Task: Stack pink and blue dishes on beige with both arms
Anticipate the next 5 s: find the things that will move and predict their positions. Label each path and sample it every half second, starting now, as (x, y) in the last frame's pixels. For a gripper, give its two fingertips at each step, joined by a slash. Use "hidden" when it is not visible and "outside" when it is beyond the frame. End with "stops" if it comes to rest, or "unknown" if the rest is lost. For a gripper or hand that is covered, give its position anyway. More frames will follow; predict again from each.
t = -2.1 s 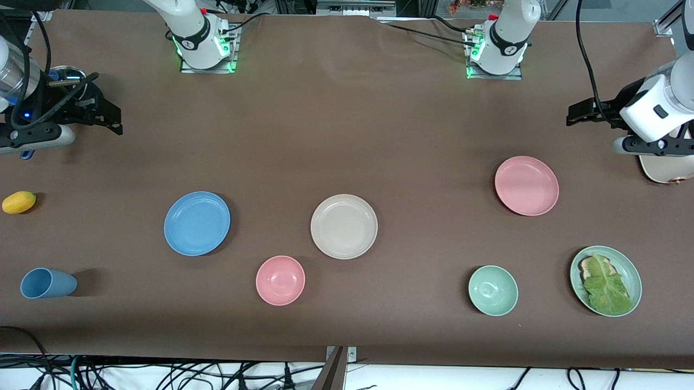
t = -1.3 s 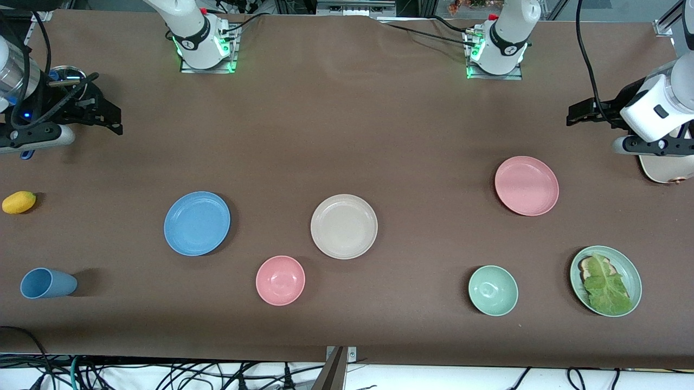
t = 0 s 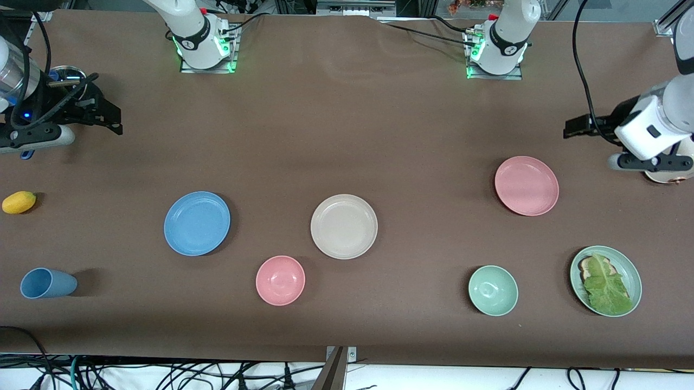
pink plate: (527, 185) (527, 185) (527, 185) (527, 185) (527, 185) (527, 185) (527, 185) (527, 185) (525, 187) (519, 190) (482, 206)
robot's left gripper: (566, 134)/(606, 135) (553, 165)/(587, 165) (571, 182)/(601, 182) (580, 187)/(607, 192) (570, 190)/(595, 196) (561, 187)/(581, 193) (553, 186)/(573, 191) (548, 186)/(568, 191) (547, 188)/(556, 191) (549, 191)/(551, 191) (514, 212)/(515, 212)

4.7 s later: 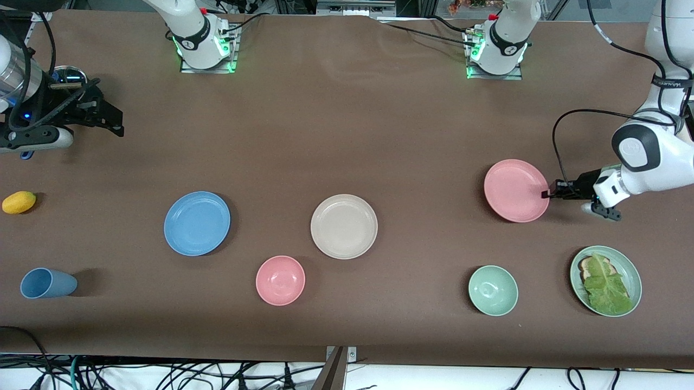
pink plate: (517, 191) (464, 213) (407, 219) (371, 216) (354, 217) (346, 221) (343, 226) stops
blue plate: (197, 223) (197, 223) (197, 223) (197, 223) (197, 223) (197, 223) (197, 223) (197, 223) (194, 219) (206, 218) (218, 218)
robot's left gripper: (544, 195)/(545, 195) (495, 215)/(497, 216) (435, 214)/(437, 214) (392, 208)/(394, 207) (381, 209)/(383, 208) (375, 213)/(376, 212) (368, 220)/(379, 217) (391, 221)/(411, 218) (447, 210)/(469, 211) (507, 208)/(531, 212) (549, 190)/(584, 194)
robot's right gripper: (74, 137)/(120, 133) (74, 137)/(120, 134) (85, 152)/(129, 148) (89, 178)/(130, 172) (118, 211)/(154, 204) (136, 229)/(168, 223) (144, 226)/(174, 221) (152, 223)/(174, 220) (163, 223)/(168, 223) stops

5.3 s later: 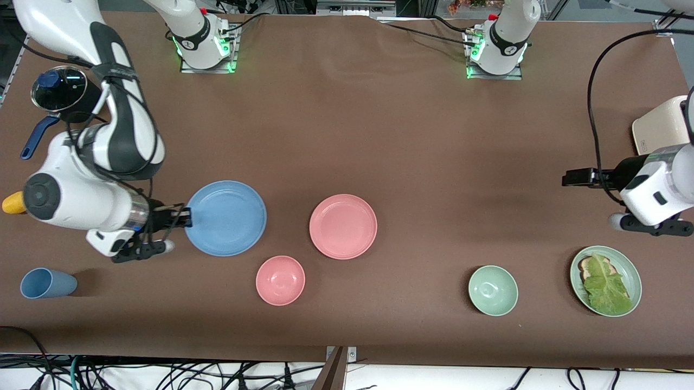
blue plate: (226, 218) (302, 216) (334, 220) (341, 225) stops
robot's left gripper: (564, 181)/(603, 185) (603, 149)/(647, 151) (591, 141)/(634, 145) (586, 144)/(628, 149) (570, 125)/(613, 130) (566, 118)/(607, 123) stops
robot's right gripper: (187, 224)/(189, 223) (268, 211)/(269, 211) (306, 216)/(307, 217) (307, 217)/(309, 217) (292, 220)/(311, 223) (226, 226)/(258, 229) (162, 193)/(197, 193) (120, 151)/(160, 149) (113, 145)/(154, 144) (106, 145)/(148, 144) (100, 145)/(142, 143)

